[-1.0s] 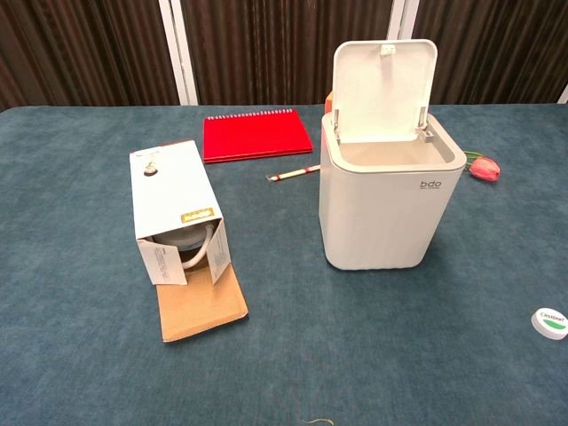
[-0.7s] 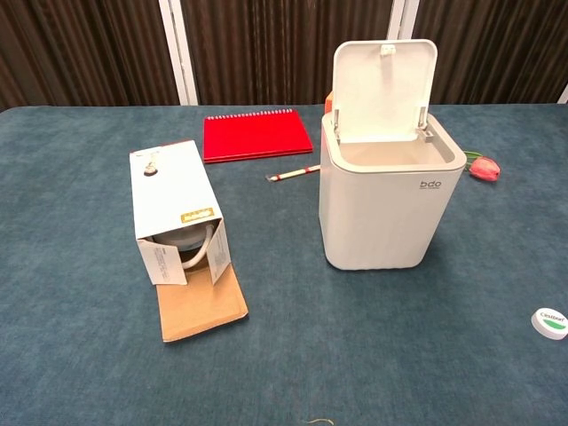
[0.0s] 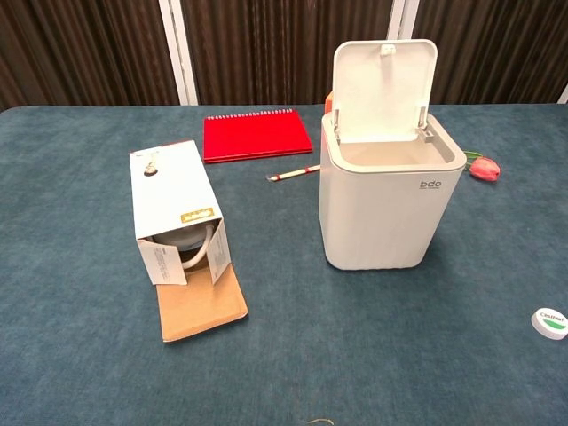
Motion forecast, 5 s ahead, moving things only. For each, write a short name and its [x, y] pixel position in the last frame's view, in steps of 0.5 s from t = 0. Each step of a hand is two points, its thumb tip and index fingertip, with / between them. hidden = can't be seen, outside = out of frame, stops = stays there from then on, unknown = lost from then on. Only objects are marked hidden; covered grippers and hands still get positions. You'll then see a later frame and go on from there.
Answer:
white bottle cap with green logo: [550, 323] [550, 323] [550, 323] [550, 323] [550, 323] [550, 318] [553, 263] [552, 113] [449, 114] [411, 143] hidden
black and white robot hand: outside outside [566, 321]/[530, 286] [566, 336]/[529, 299] [566, 343]/[525, 305] [560, 337]/[530, 307] [558, 281]/[538, 250] [553, 132]/[548, 96] [451, 129]/[440, 97] [419, 151]/[404, 111] outside

